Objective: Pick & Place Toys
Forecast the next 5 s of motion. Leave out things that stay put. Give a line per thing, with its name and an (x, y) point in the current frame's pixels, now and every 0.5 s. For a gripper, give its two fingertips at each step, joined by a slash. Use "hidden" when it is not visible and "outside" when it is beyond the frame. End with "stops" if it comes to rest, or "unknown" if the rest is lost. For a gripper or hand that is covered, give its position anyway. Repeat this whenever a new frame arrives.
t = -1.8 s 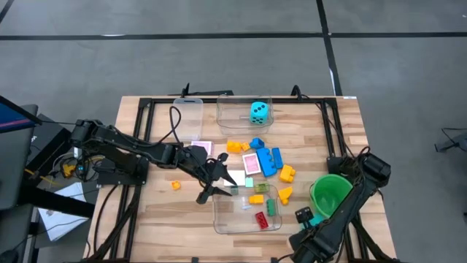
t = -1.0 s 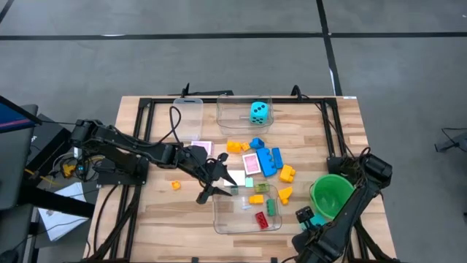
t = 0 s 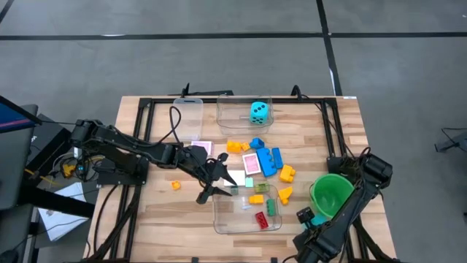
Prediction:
turquoise foam die: (315, 223) (316, 222) (316, 222) (316, 223) (312, 231) (298, 227) (275, 175) (256, 129) (252, 109) (246, 109) (241, 113)
robot's left gripper: (236, 185)/(232, 196) (237, 185)/(232, 196) (237, 185)/(232, 196) (236, 185)/(232, 196) (236, 185)/(232, 196) (236, 185)/(232, 196) (227, 187)/(223, 197) (223, 185)/(220, 195) (224, 184)/(221, 194) stops
robot's right gripper: (319, 242)/(307, 221) (318, 239)/(308, 219) (315, 238)/(306, 217) (316, 240)/(307, 219) (313, 246)/(303, 226) (297, 246)/(289, 224) (274, 188)/(275, 165) (252, 132)/(257, 112) (248, 116)/(254, 101) (243, 114)/(250, 99) (241, 117)/(248, 101)

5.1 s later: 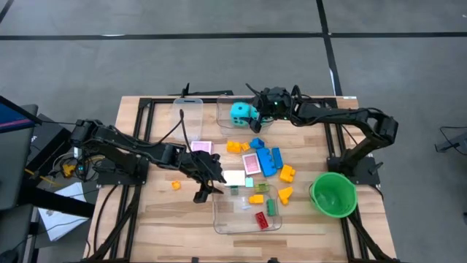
small yellow block: (176, 186) (176, 186) (176, 186) (176, 186) (176, 186) hidden hidden (185, 192) (208, 206) stops
robot's left gripper: (226, 184)/(223, 193) (226, 184)/(223, 193) (228, 183)/(225, 193) (236, 183)/(232, 193) (229, 213)/(221, 223) (205, 165)/(208, 183) (182, 175)/(188, 193) (172, 182)/(178, 195) (177, 183)/(181, 196) (182, 187)/(186, 200) (191, 197)/(191, 211)
robot's right gripper: (241, 116)/(248, 101) (241, 117)/(248, 101) (238, 127)/(244, 110) (253, 164)/(251, 142) (268, 197)/(259, 172) (274, 202)/(264, 178) stops

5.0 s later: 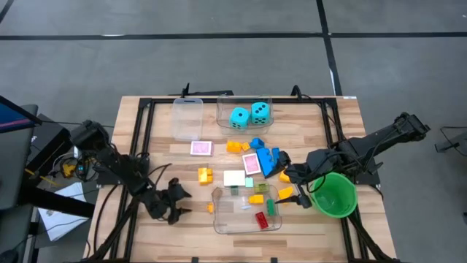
small yellow block: (210, 207) (210, 207) (210, 207) (210, 207) (210, 206) (210, 204) (206, 202) (200, 201) (208, 199) (216, 198) (218, 197)
robot's left gripper: (191, 197)/(192, 211) (202, 199)/(202, 214) (206, 200)/(207, 214) (212, 198)/(213, 212) (212, 198)/(214, 210) (212, 200)/(213, 209) (209, 199)/(210, 208) (201, 200)/(201, 209) (211, 189)/(212, 199) (221, 193)/(221, 203) (222, 194)/(222, 203)

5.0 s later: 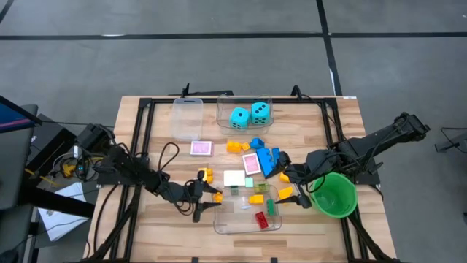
robot's left gripper: (222, 194)/(221, 204) (222, 195)/(221, 205) (222, 194)/(221, 205) (222, 194)/(221, 205) (222, 193)/(221, 209) (214, 192)/(212, 209) (204, 180)/(205, 196) (204, 167)/(206, 186) (200, 166)/(202, 184) stops

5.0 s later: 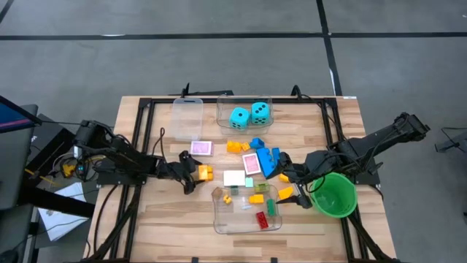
large yellow block: (205, 173) (206, 171) (207, 166) (211, 170) (218, 190) (225, 202) (225, 202) (228, 207) (237, 215) (244, 218) (244, 218)
robot's left gripper: (202, 165)/(204, 181) (203, 165)/(205, 177) (205, 160)/(208, 172) (206, 156)/(209, 169) (215, 181)/(213, 197) (226, 195)/(223, 212) (226, 195)/(223, 212) (226, 195)/(223, 212) (226, 193)/(223, 214) (218, 176)/(219, 195) (197, 156)/(200, 160)

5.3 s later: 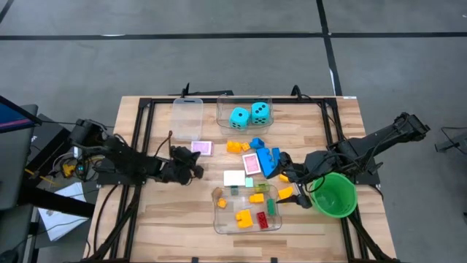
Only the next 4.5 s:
pink card box: (201, 148) (203, 152) (205, 157) (205, 161) (202, 163) stops
robot's left gripper: (200, 152)/(200, 153) (201, 152)/(201, 152) (202, 157)/(202, 157) (202, 166)/(202, 166) (198, 167)/(198, 167) stops

